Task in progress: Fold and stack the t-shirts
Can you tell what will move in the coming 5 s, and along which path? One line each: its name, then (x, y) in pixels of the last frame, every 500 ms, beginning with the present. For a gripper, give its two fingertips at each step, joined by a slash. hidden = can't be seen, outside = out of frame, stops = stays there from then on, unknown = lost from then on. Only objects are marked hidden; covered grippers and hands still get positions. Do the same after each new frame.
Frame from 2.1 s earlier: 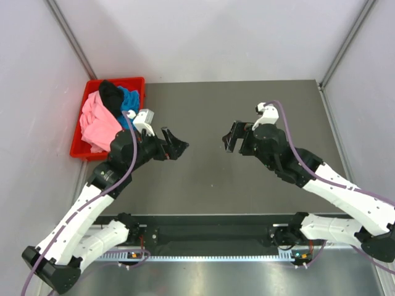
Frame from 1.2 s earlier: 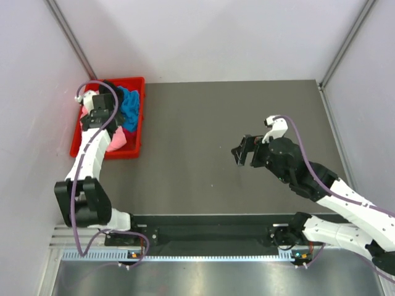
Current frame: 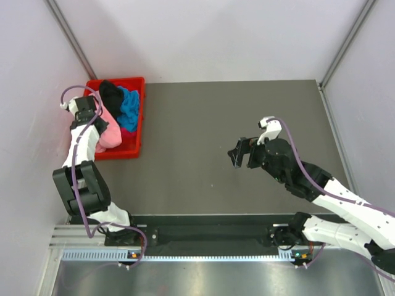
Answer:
pink t-shirt: (101, 125) (162, 111) (207, 150) (214, 158) (214, 157) (216, 151) (221, 148) (222, 165) stops
robot's left gripper: (101, 130)/(101, 130) (162, 74)/(162, 74) (193, 171)/(201, 169) (184, 164)/(195, 162) (189, 176)/(197, 174) (194, 139)/(194, 139) (190, 182)/(190, 182) (169, 166)/(180, 163) (171, 146)/(180, 142) (164, 169)/(173, 165) (167, 171)/(175, 167)
robot's right gripper: (229, 151)/(251, 147) (232, 144)/(255, 140) (247, 146)/(270, 146) (232, 139)/(245, 139) (221, 136)/(229, 135) (234, 113)/(234, 113) (268, 162)/(268, 162) (264, 155)/(273, 157) (216, 138)/(225, 138) (201, 141)/(211, 141) (211, 142)/(211, 142)

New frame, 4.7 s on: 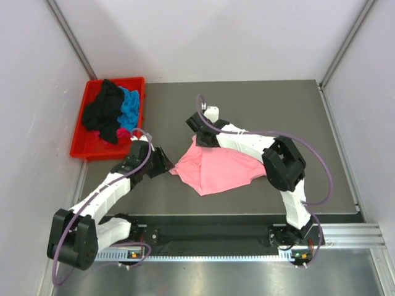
pink t-shirt: (222, 165) (222, 165) (227, 161) (228, 161) (229, 157) (242, 133) (240, 151) (235, 167) stops
robot's left gripper: (165, 170)/(174, 166) (167, 172)/(175, 168) (171, 176)/(180, 173) (177, 176)/(185, 173) (180, 174)/(181, 174) (179, 112)/(179, 112) (193, 162)/(193, 162) (192, 162)/(201, 161) (182, 157)/(188, 156) (190, 177)/(196, 177) (190, 177)/(197, 177)
robot's right gripper: (203, 142)/(211, 142) (224, 144)/(224, 144) (285, 152)/(285, 152) (288, 154)/(288, 154) (283, 153)/(283, 153) (295, 92)/(295, 92) (308, 135)/(308, 135) (307, 148)/(307, 148) (299, 149)/(299, 149) (293, 150)/(293, 150) (293, 149)/(293, 149)

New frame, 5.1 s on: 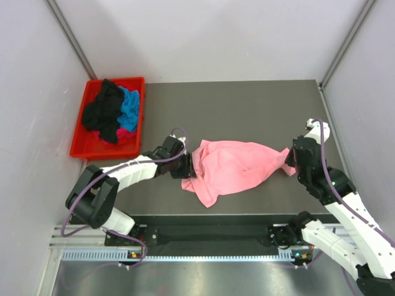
pink t-shirt: (232, 168) (232, 168) (232, 168) (232, 168) (232, 168) (232, 168) (232, 168) (232, 165) (252, 119) (273, 161) (257, 175)
robot's left gripper: (189, 177)/(196, 177) (189, 178)/(196, 178) (192, 178)/(192, 178) (193, 175)/(193, 175) (192, 175)/(194, 175) (192, 175)/(195, 175) (193, 174)/(194, 174) (192, 161)/(192, 161) (150, 75)/(150, 75) (143, 99)/(143, 99) (137, 81)/(137, 81)
robot's right gripper: (293, 149)/(293, 149) (293, 149)/(293, 149) (293, 149)/(293, 149) (292, 151)/(292, 151) (291, 152)/(291, 152) (291, 152)/(291, 152) (292, 152)/(292, 152) (293, 145)/(293, 145) (352, 78)/(352, 78) outside outside

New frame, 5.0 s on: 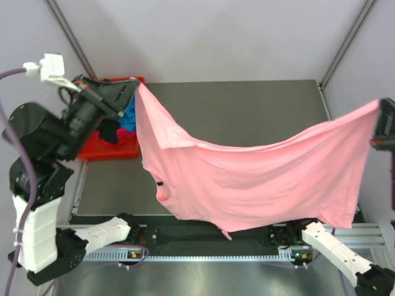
pink t-shirt: (256, 176) (223, 130) (238, 122) (241, 166) (223, 162) (242, 143) (244, 139) (244, 142) (244, 144) stops
robot's left gripper: (139, 78)/(139, 78) (142, 46)/(142, 46) (103, 75)/(103, 75) (104, 71)/(104, 71) (171, 63)/(171, 63) (191, 80)/(191, 80) (191, 93)/(191, 93) (187, 109)/(187, 109) (187, 125)/(187, 125) (192, 139)/(192, 139) (184, 138)/(192, 133)
robot's right gripper: (386, 95)/(386, 95) (327, 57)/(327, 57) outside outside (307, 85)/(307, 85) (304, 92)/(304, 92) (300, 99)/(300, 99) (312, 108)/(312, 108) (311, 117)/(311, 117) (314, 127)/(314, 127) (311, 125)/(317, 129)

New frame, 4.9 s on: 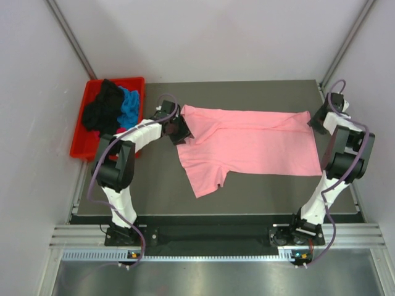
robot's left gripper: (186, 142)/(193, 137) (171, 122)/(178, 118) (176, 144)/(179, 142) (170, 153)/(170, 153) (170, 120)/(176, 117) (182, 116)/(187, 114) (178, 110)/(183, 108) (178, 110)/(184, 108) (175, 111)/(181, 109) (185, 112)/(192, 111) (183, 118)/(190, 117)
robot's right gripper: (312, 127)/(317, 130) (295, 125)/(301, 129) (285, 133)/(292, 137) (287, 132)/(294, 135) (294, 114)/(302, 117) (294, 111)/(300, 114) (298, 106)/(300, 106) (299, 109)/(303, 111) (306, 112)/(311, 116) (302, 117)/(307, 121) (299, 125)/(304, 129)

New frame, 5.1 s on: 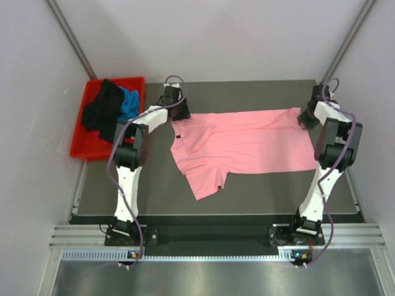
robot's left gripper: (183, 118)/(189, 117) (179, 115)/(186, 113) (177, 115)/(184, 114) (175, 116)/(183, 115) (171, 113)/(179, 112) (171, 108)/(180, 107) (197, 132)/(203, 135) (201, 139)/(206, 142) (196, 138)/(198, 139) (193, 129)/(197, 130) (185, 129)/(189, 130)
robot's right gripper: (300, 125)/(304, 128) (304, 127)/(305, 127) (296, 119)/(301, 123) (292, 108)/(297, 111) (298, 110)/(300, 111) (293, 103)/(300, 107) (256, 127)/(265, 131) (256, 127)/(266, 131) (255, 130)/(265, 134) (239, 135)/(248, 137) (216, 140)/(225, 142)

